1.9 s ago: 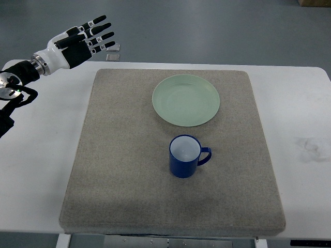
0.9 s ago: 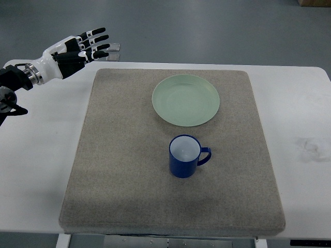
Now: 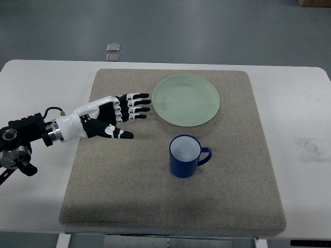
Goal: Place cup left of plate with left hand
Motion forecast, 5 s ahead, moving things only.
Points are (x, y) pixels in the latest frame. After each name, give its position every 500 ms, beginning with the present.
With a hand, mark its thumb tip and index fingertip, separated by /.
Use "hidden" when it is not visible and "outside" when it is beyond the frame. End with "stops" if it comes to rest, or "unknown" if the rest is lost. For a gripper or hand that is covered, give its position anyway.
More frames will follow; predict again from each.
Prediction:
blue mug with white interior: (187, 156) (187, 156) (187, 156) (187, 156) (187, 156) (187, 156) (187, 157) (178, 141) (161, 113) (127, 83) (110, 86)
black and white robot hand: (133, 136)/(148, 95) (158, 157)/(172, 118) (168, 164)/(183, 125) (174, 168)/(190, 128) (181, 171)/(198, 132) (183, 173)/(201, 135) (185, 171)/(201, 139) (177, 153)/(192, 124) (163, 125)/(175, 95) (131, 92)/(137, 63) (117, 92)/(117, 67)

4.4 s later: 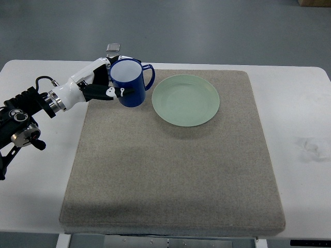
blue mug with white interior: (130, 82) (114, 85) (101, 89) (103, 95) stops
black and white robot hand: (134, 91)/(141, 62) (120, 92)/(121, 66) (108, 94)/(105, 71) (110, 99)/(105, 75) (109, 100)/(102, 66) (97, 81)/(88, 47) (77, 47)/(67, 18) (63, 38)/(61, 19) (55, 36)/(59, 23) (59, 30)/(64, 17) (68, 26)/(73, 14)

